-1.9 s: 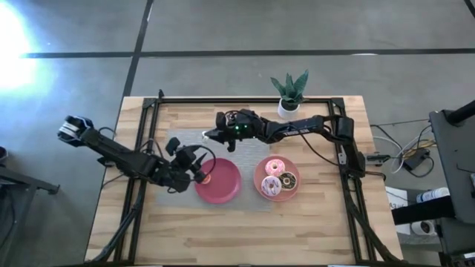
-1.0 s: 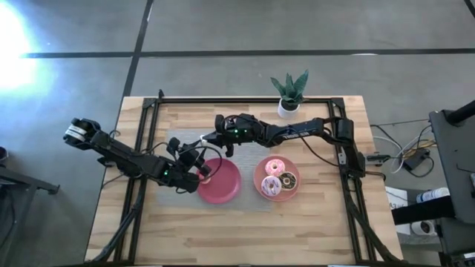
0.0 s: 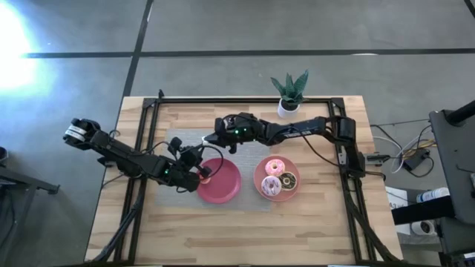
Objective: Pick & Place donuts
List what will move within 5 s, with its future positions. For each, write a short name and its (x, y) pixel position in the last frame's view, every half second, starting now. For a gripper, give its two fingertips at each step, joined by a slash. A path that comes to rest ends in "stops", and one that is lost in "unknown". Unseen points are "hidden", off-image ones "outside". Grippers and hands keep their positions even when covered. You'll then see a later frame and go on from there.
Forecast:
white mini donut: (205, 140) (210, 160) (213, 171) hidden hidden hidden (214, 173) stops
robot's left gripper: (205, 146)/(205, 146) (207, 164)/(207, 165) (213, 173)/(213, 173) (213, 173)/(213, 174) (210, 170)/(211, 176) (206, 162)/(208, 169) (197, 154)/(200, 160) (193, 145)/(196, 151) (191, 136)/(195, 142) (190, 131)/(194, 136) (189, 131)/(194, 136)
robot's right gripper: (205, 138)/(206, 139) (216, 133)/(221, 134) (238, 130)/(242, 127) (243, 135)/(248, 132) (243, 137)/(248, 134) (252, 136)/(258, 134) (285, 142)/(292, 138) (286, 136)/(293, 137) (287, 134)/(294, 135) (284, 136)/(290, 136) (283, 134)/(283, 134)

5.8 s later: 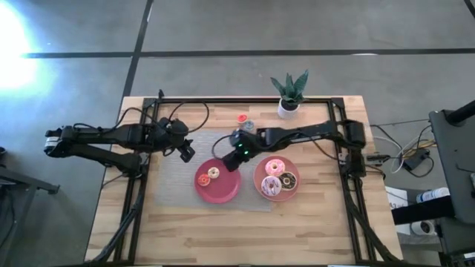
robot's right gripper: (231, 160)/(231, 160) (226, 169)/(226, 169) (224, 168)/(227, 165) (235, 141)/(241, 137) (248, 121)/(253, 119) (248, 127)/(253, 125) (250, 128)/(250, 128) (236, 147)/(236, 147) (232, 176)/(232, 176) (232, 172)/(234, 170) (230, 155)/(235, 149)

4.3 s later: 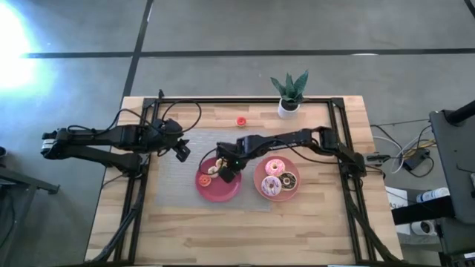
robot's left gripper: (184, 135)/(189, 139) (184, 135)/(189, 140) (184, 135)/(189, 139) (195, 137)/(199, 142) (202, 134)/(206, 138) (202, 134)/(205, 138) (208, 130)/(211, 132) (229, 120)/(233, 123) (236, 117)/(239, 120) (240, 113)/(243, 116) (238, 118)/(241, 121)
robot's right gripper: (233, 170)/(233, 169) (230, 168)/(234, 163) (235, 130)/(241, 127) (242, 122)/(248, 119) (243, 121)/(249, 118) (241, 123)/(246, 121) (250, 110)/(255, 107) (275, 104)/(281, 102) (274, 91)/(279, 88) (275, 90)/(280, 87) (271, 94)/(277, 91)

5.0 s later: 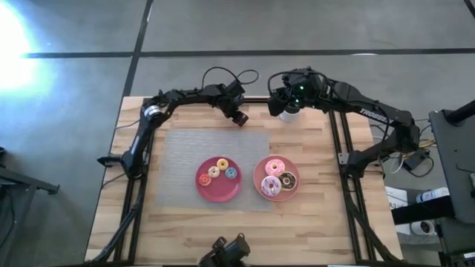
red mini donut: (240, 122) (238, 120) (219, 161) (223, 184) (228, 186) stops
robot's left gripper: (238, 118)/(241, 121) (236, 120)/(236, 120) (219, 156)/(219, 156) (225, 182)/(225, 182) (231, 185)/(231, 187) (231, 178)/(231, 185) (232, 178)/(231, 183) (232, 181)/(231, 184) (232, 183)/(231, 187) (232, 179)/(232, 183) (231, 177)/(230, 185)
robot's right gripper: (271, 94)/(277, 91) (272, 94)/(278, 91) (272, 95)/(278, 92) (267, 108)/(273, 106) (259, 124)/(265, 121) (268, 157)/(273, 154) (246, 188)/(248, 187) (232, 195)/(234, 193) (233, 188)/(235, 187) (233, 194)/(234, 193) (233, 192)/(235, 190)

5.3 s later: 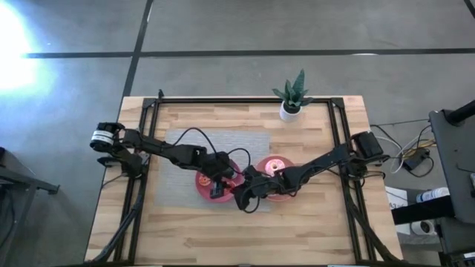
robot's left gripper: (232, 179)/(232, 187) (229, 178)/(228, 185) (221, 165)/(220, 173) (212, 159)/(213, 165) (212, 170)/(208, 176) (194, 163)/(190, 168) (191, 165)/(187, 171) (189, 165)/(185, 171) stops
robot's right gripper: (231, 191)/(232, 189) (232, 187)/(233, 186) (247, 174)/(249, 172) (283, 163)/(283, 161) (297, 189)/(296, 187) (311, 155)/(310, 153) (304, 165)/(303, 162) (301, 166)/(301, 164) (301, 144)/(301, 142) (303, 136)/(304, 135) (304, 136)/(304, 134)

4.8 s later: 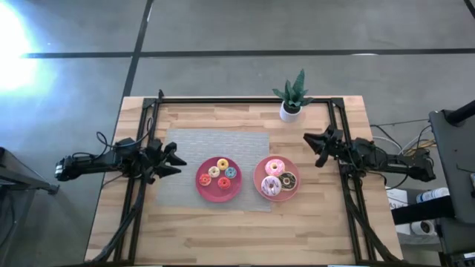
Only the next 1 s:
robot's right gripper: (303, 137)/(304, 135) (301, 149)/(301, 147) (301, 162)/(301, 159)

